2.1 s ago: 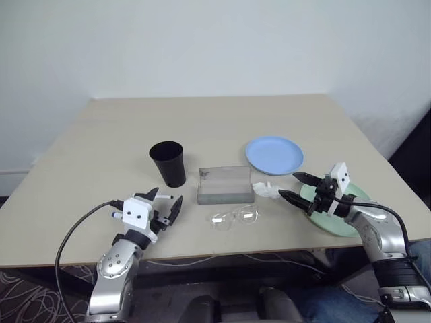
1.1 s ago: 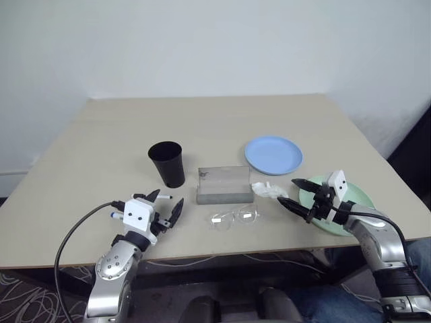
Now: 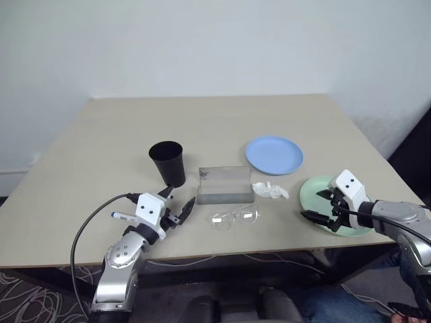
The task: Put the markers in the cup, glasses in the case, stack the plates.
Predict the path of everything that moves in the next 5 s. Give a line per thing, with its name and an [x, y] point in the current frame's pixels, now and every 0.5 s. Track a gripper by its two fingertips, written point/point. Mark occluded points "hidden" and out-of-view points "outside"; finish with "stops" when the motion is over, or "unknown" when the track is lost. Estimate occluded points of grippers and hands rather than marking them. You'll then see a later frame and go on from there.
green plate: [337, 206] [337, 206] [335, 201] [325, 176] [315, 151] [288, 142] [274, 152] stops
crumpled white tissue: [270, 190] [270, 190] [270, 190] [270, 190] [270, 190] [270, 190] [270, 190] [270, 190] [268, 190] [268, 178] [271, 154]
left gripper: [173, 186]/[195, 196] [189, 193]/[209, 207] [205, 200]/[222, 217] [206, 198]/[223, 215] [206, 197]/[223, 213] [204, 196]/[221, 212] [201, 195]/[219, 211] stops
right gripper: [316, 193]/[300, 213] [309, 199]/[296, 216] [299, 197]/[291, 211] [295, 180]/[290, 190] [290, 162]/[289, 169] [272, 150]/[270, 157] [269, 156]/[264, 168] [274, 172]/[272, 184] [273, 183]/[272, 190] [274, 178]/[273, 183] [279, 148]/[274, 155]

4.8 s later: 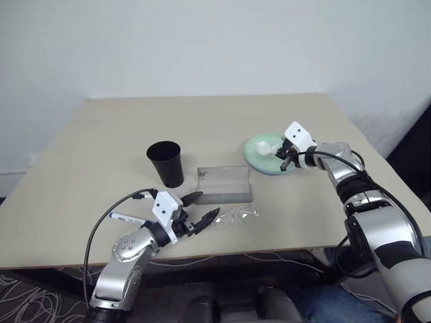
crumpled white tissue: [271, 149] [272, 161] stops
clear eyeglasses: [234, 217] [234, 217] [234, 217] [234, 217] [234, 217] [234, 217] [234, 216] [236, 210] [237, 186] [232, 179] [228, 187]
left gripper: [203, 192]/[220, 208] [201, 194]/[218, 210] [215, 186]/[222, 209] [226, 188]/[224, 211] [236, 201]/[233, 222] [237, 209]/[235, 219] [237, 211]/[237, 216] [238, 204]/[238, 208] [238, 179]/[238, 183] [234, 172]/[233, 176] [229, 182]/[228, 186]
right gripper: [276, 151]/[275, 155] [283, 143]/[273, 154] [280, 173]/[274, 186] [269, 187]/[263, 200] [271, 187]/[263, 199] [274, 183]/[266, 195] [277, 182]/[271, 195] stops

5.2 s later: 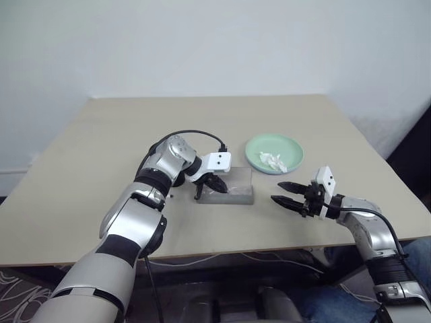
left gripper: [228, 188]/[227, 192] [228, 186]/[228, 190] [229, 179]/[228, 188] [229, 171]/[227, 191] [231, 157]/[232, 178] [235, 141]/[237, 161] [223, 155]/[223, 170] [223, 170]/[223, 180] [214, 175]/[213, 185] [185, 185]/[182, 197] [163, 194]/[158, 212]
right gripper: [277, 184]/[271, 196] [274, 184]/[267, 196] [273, 185]/[267, 197] [273, 186]/[266, 198] [273, 186]/[266, 198] [272, 185]/[265, 197] [270, 177]/[264, 191] [271, 177]/[264, 191] [267, 174]/[260, 189] [263, 175]/[257, 189] [261, 176]/[255, 190]

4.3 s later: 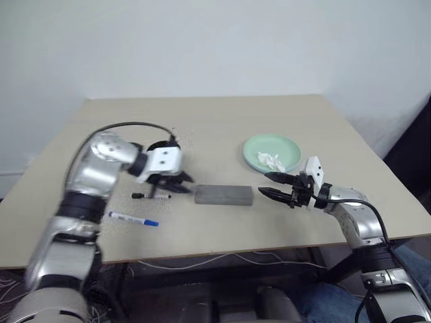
blue-capped marker: [135, 219] [135, 219] [135, 219] [135, 219] [134, 220] [168, 199] [190, 128] [170, 121] [169, 132] [172, 148] [173, 160]
left gripper: [194, 181]/[192, 191] [172, 191]/[168, 206] [150, 200]/[143, 221] [135, 211]/[127, 231] [135, 217]/[133, 223] [168, 197]/[167, 204] [189, 124]/[193, 131] [168, 118]/[175, 122] [164, 120]/[173, 125] [163, 124]/[176, 131] [162, 121]/[177, 131]
right gripper: [264, 174]/[258, 188] [262, 175]/[256, 190] [259, 177]/[254, 191] [257, 178]/[252, 192] stops

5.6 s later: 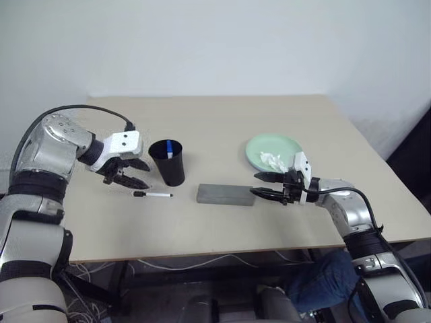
black-capped marker: [153, 196] [153, 196] [153, 196] [153, 196] [152, 197] [152, 201] [152, 199] [153, 198] [158, 191] [172, 173] [185, 129]
left gripper: [150, 170]/[150, 188] [151, 185]/[149, 201] [155, 189]/[153, 204] [154, 191]/[152, 205] [154, 195]/[153, 203] [154, 197]/[154, 203] [155, 196]/[154, 201] [155, 195]/[155, 201] [160, 188]/[159, 194] [174, 170]/[173, 176] [184, 127]/[188, 132]

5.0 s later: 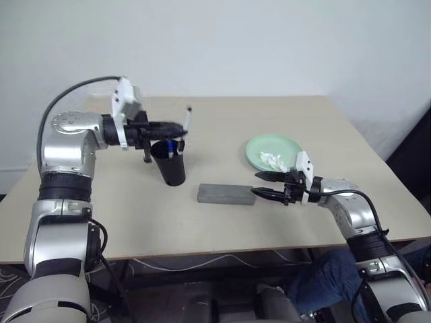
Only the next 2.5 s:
black-capped marker: [185, 129] [158, 102] [167, 129] hidden [168, 164] [169, 164]
left gripper: [184, 127]/[188, 132] [156, 101]/[162, 104] [164, 116]/[170, 119] [157, 110]/[173, 119] [154, 131]/[170, 142] [161, 179]/[175, 192]
right gripper: [255, 174]/[251, 189] [253, 173]/[249, 188] [251, 173]/[247, 188] [251, 173]/[246, 188] [263, 171]/[258, 184] [281, 169]/[274, 180]

